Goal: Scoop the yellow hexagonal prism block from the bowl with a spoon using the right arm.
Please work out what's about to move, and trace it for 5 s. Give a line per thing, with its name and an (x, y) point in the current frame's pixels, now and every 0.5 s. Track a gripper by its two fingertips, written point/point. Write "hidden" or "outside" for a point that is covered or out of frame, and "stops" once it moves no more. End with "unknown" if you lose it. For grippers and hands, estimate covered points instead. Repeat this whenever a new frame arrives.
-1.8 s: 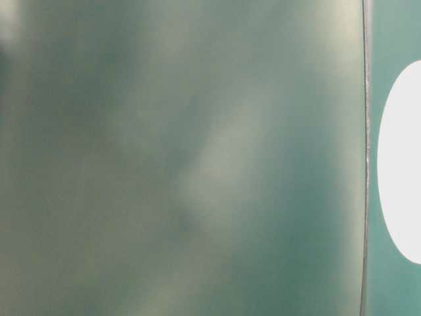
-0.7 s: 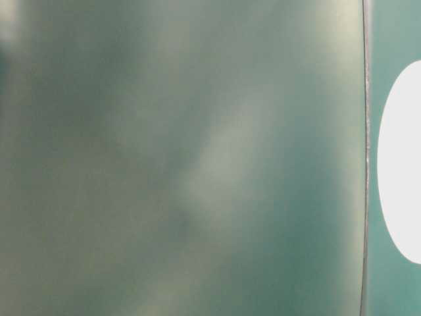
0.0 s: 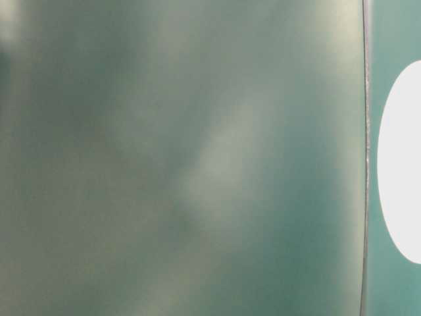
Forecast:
red plastic spoon: hidden hidden hidden hidden hidden (404, 23) (350, 39) (322, 55) (331, 60) (355, 73) (373, 88)
robot's right gripper: outside outside outside outside outside outside outside (265, 5)/(273, 19) (273, 16)/(281, 26) (299, 49)/(303, 53) (323, 68)/(323, 71)

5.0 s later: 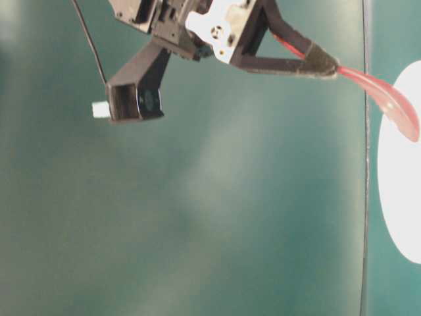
red plastic spoon: (374, 89) (383, 82) (389, 78) (394, 84) (401, 85) (409, 89) (415, 98) (417, 113) (417, 130) (418, 141) (418, 146)
robot's right gripper: (323, 69)/(324, 71) (335, 64)/(332, 64) (339, 63)/(336, 64) (343, 72)/(340, 72) (350, 75)/(346, 75) (361, 81)/(356, 80) (372, 92)/(366, 89) (378, 110)/(371, 106) (377, 135)/(369, 128) (373, 148)/(367, 140) (371, 162)/(366, 153)

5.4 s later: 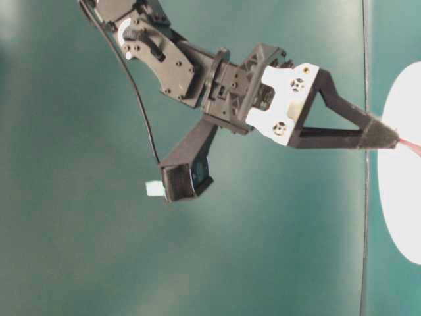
red plastic spoon: (419, 151) (418, 159) (417, 164) (416, 169) (415, 173) (415, 178) (402, 182) (373, 177) (340, 169) (307, 160) (288, 154)
yellow hexagonal prism block: hidden hidden hidden hidden hidden (420, 227) (406, 225) (374, 217) (338, 205) (302, 193) (282, 186)
robot's right gripper: (383, 157)/(376, 147) (376, 160)/(371, 149) (381, 162)/(376, 151) (383, 164)/(377, 153) (371, 160)/(367, 148) (374, 161)/(370, 148) (361, 158)/(358, 147) (337, 153)/(337, 143) (309, 145)/(312, 136) (281, 133)/(287, 126) (252, 113)/(261, 109)

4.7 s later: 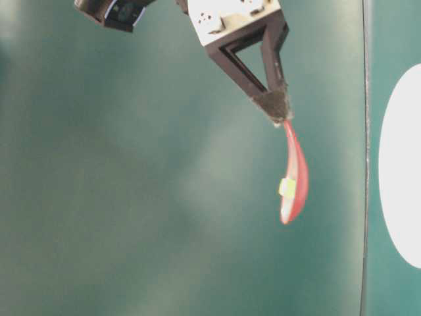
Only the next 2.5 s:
red plastic spoon: (294, 157) (284, 153) (272, 143) (268, 136) (270, 133) (271, 131)
yellow hexagonal prism block: (288, 188) (277, 184) (263, 175) (259, 168) (262, 164) (262, 163)
robot's right gripper: (267, 120)/(274, 115) (253, 113)/(261, 109) (238, 101)/(249, 100) (235, 94)/(246, 93) (241, 89)/(251, 89) (236, 88)/(246, 88)

